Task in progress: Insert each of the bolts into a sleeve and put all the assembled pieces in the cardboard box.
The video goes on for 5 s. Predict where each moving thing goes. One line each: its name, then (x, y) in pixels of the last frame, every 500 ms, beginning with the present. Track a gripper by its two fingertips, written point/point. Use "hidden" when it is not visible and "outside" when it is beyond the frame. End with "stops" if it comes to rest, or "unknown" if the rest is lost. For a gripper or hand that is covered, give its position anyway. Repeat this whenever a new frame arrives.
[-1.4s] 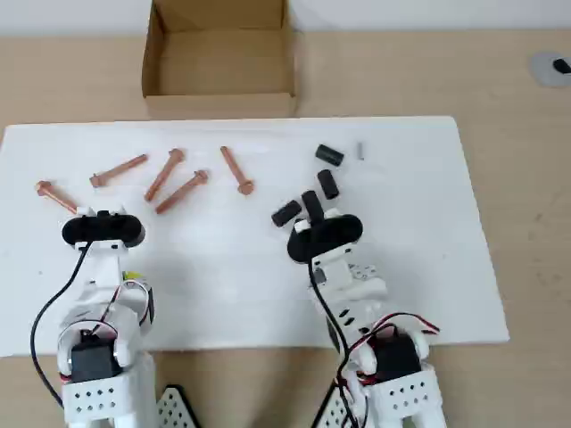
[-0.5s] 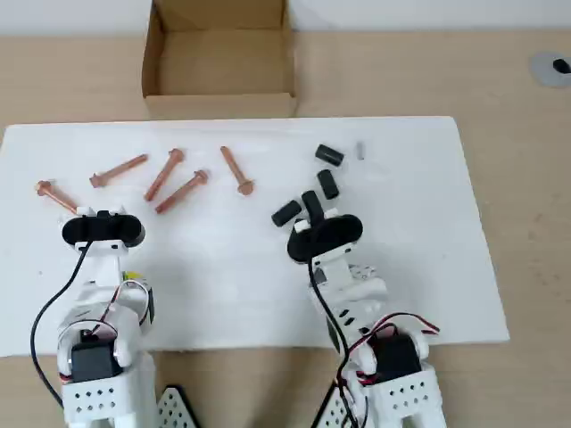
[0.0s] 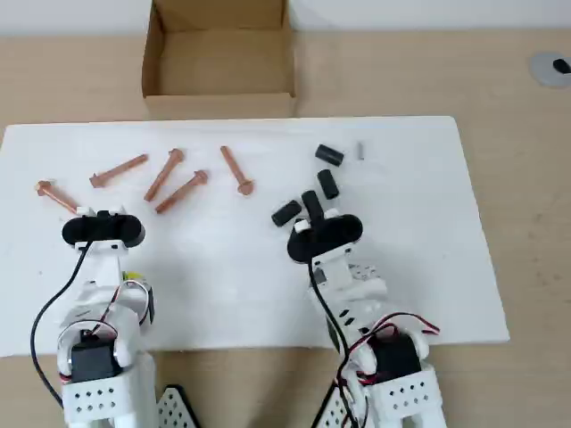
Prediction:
black sleeve: (286, 213) (286, 213) (286, 213) (286, 213) (286, 213) (286, 213) (286, 213) (283, 210) (277, 204) hidden hidden
left gripper: (103, 241)/(111, 241) (103, 241)/(111, 241) (103, 241)/(111, 241) (100, 240)/(108, 240) (84, 238)/(93, 236) (68, 236)/(78, 232) (57, 243)/(73, 237) (54, 255)/(76, 245) (50, 251)/(73, 240) (47, 254)/(69, 244) (46, 255)/(67, 245)
right gripper: (315, 244)/(322, 242) (315, 244)/(322, 242) (315, 244)/(322, 242) (315, 242)/(322, 239) (315, 228)/(324, 225) (316, 215)/(326, 212) (313, 213)/(330, 207) (306, 220)/(335, 212) (295, 218)/(327, 210) (288, 227)/(320, 215) (290, 229)/(322, 218)

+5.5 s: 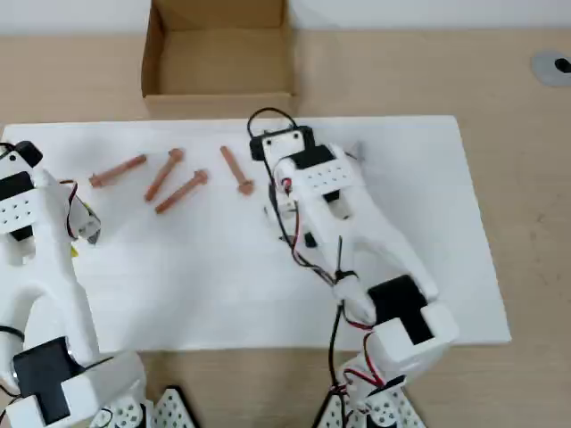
copper bolt: hidden hidden hidden hidden hidden (70, 197) (86, 182) (85, 182) (83, 183) (80, 185) (54, 150)
left gripper: (46, 255)/(67, 245) (46, 255)/(67, 245) (43, 247)/(65, 236) (37, 238)/(58, 227) (32, 228)/(51, 218) (28, 212)/(47, 202) (27, 185)/(45, 177) (46, 182)/(65, 174) (59, 185)/(77, 176) (65, 178)/(74, 173) (40, 139)/(49, 135)
right gripper: (296, 232)/(325, 222) (301, 236)/(319, 228) (301, 235)/(316, 229) (300, 229)/(315, 223) (300, 223)/(315, 217) (300, 219)/(315, 214) (300, 219)/(315, 214) (300, 219)/(315, 214) (300, 219)/(315, 214) (299, 218)/(314, 212) (288, 186)/(303, 179)

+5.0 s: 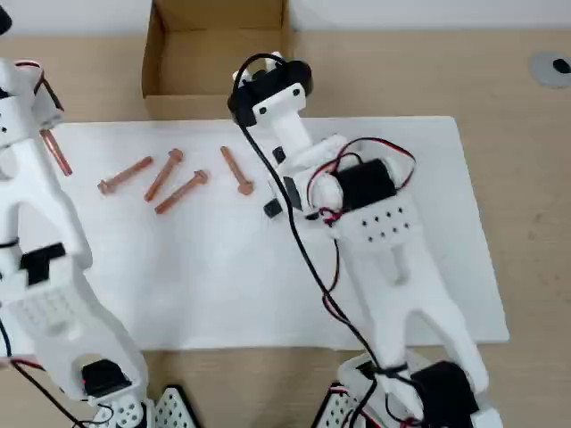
copper bolt: (54, 150) (95, 196) (83, 190) (87, 185) (167, 210) (175, 238) (185, 232) (188, 235) (191, 237) (202, 241) (223, 243)
black sleeve: hidden hidden hidden (205, 236) (206, 256) (209, 261) (209, 258) (211, 257) (212, 255) (215, 253) (227, 249)
left gripper: (40, 139)/(49, 135) (77, 179)/(87, 176) (57, 178)/(77, 169) (62, 176)/(80, 165) (144, 196)/(166, 188) (153, 221)/(177, 216) (166, 217)/(189, 212) (169, 221)/(192, 217) (172, 226)/(195, 222) (175, 228)/(207, 229) (137, 217)/(182, 215)
right gripper: (288, 186)/(303, 179) (252, 209)/(267, 198) (243, 224)/(257, 212) (198, 245)/(215, 229) (195, 263)/(210, 245) (198, 267)/(213, 249) (198, 265)/(214, 246) (200, 263)/(216, 244) (202, 262)/(217, 243) (206, 260)/(220, 240) (213, 249)/(232, 231)

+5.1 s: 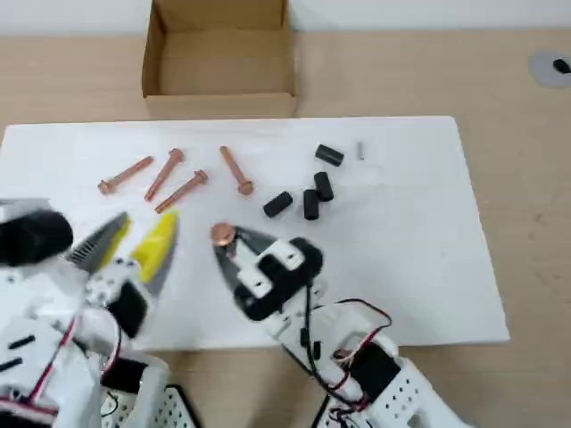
copper bolt: (227, 243) (249, 202) hidden hidden hidden hidden hidden (272, 73) stops
copper bolt: (183, 191) (183, 191) (183, 191) (183, 191) (183, 191) (183, 191) (183, 191) (183, 191) (183, 191) (181, 188) (176, 182)
black sleeve: (230, 248) (251, 207) hidden hidden hidden hidden hidden (272, 77) stops
left gripper: (127, 214)/(175, 211) (112, 189)/(143, 185) (127, 191)/(158, 188) (142, 192)/(174, 191) (149, 194)/(182, 193) (153, 193)/(186, 194) (162, 187)/(192, 190) (171, 182)/(199, 187) (178, 177)/(201, 185) (180, 174)/(197, 183) (174, 168)/(188, 174)
right gripper: (215, 247)/(235, 228) (236, 206)/(259, 190) (249, 153)/(268, 142) (261, 100)/(277, 94) (265, 82)/(283, 78) (276, 80)/(299, 75) (307, 65)/(332, 62) (338, 50)/(365, 50) (364, 45)/(392, 45) (366, 54)/(394, 55) (361, 63)/(388, 63)

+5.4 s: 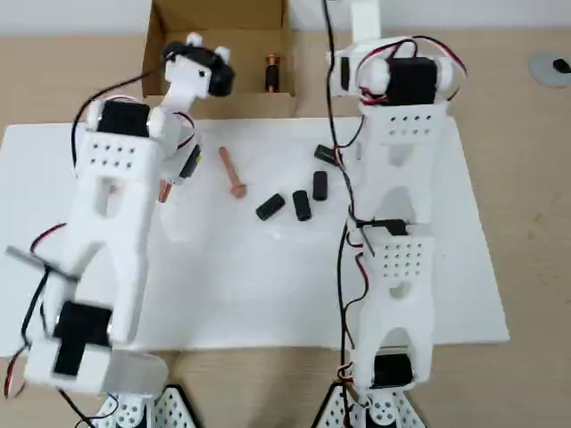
copper bolt: (171, 177) (149, 212) hidden hidden hidden hidden hidden (140, 194) (140, 185) (133, 182) (160, 186)
black sleeve: (302, 205) (302, 205) (302, 205) (303, 206) (304, 209) (304, 204) (305, 177) hidden hidden (227, 243) (224, 254)
left gripper: (170, 164)/(180, 168) (142, 201)/(157, 203) (125, 222)/(141, 223) (126, 220)/(141, 221) (129, 220)/(145, 221) (131, 218)/(147, 218) (129, 207)/(146, 207) (128, 191)/(146, 189) (126, 182)/(144, 178) (114, 180)/(133, 170) (136, 187)/(160, 178)
right gripper: (356, 70)/(384, 70) (334, 113)/(362, 110) (312, 165)/(340, 159) (302, 191)/(326, 185) (299, 201)/(319, 195) (297, 202)/(312, 196) (298, 175)/(314, 169) (297, 187)/(314, 179) (275, 219)/(291, 208) (217, 251)/(236, 232) (215, 262)/(232, 243)

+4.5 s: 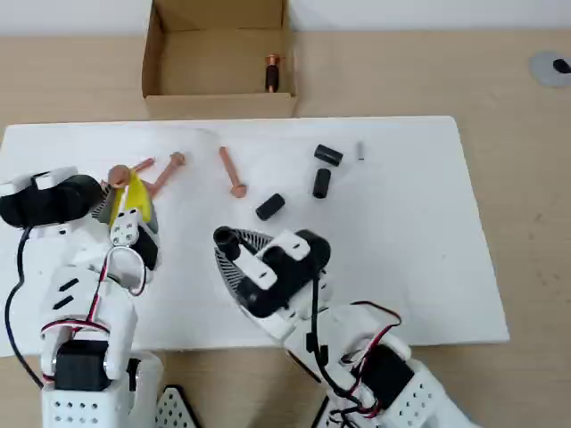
copper bolt: (133, 182) (160, 186) (179, 210) (189, 236) (190, 241) (192, 245) (197, 243) (205, 235) (204, 223) (201, 225) (204, 230)
black sleeve: (227, 243) (224, 254) stops
left gripper: (114, 180)/(133, 170) (136, 187)/(160, 178) (156, 207)/(182, 202) (164, 230)/(190, 227) (167, 233)/(192, 231) (170, 234)/(195, 232) (175, 232)/(199, 230) (185, 225)/(208, 223) (184, 213)/(207, 210) (182, 214)/(205, 212) (185, 221)/(208, 219)
right gripper: (217, 251)/(236, 232) (215, 262)/(232, 243) stops

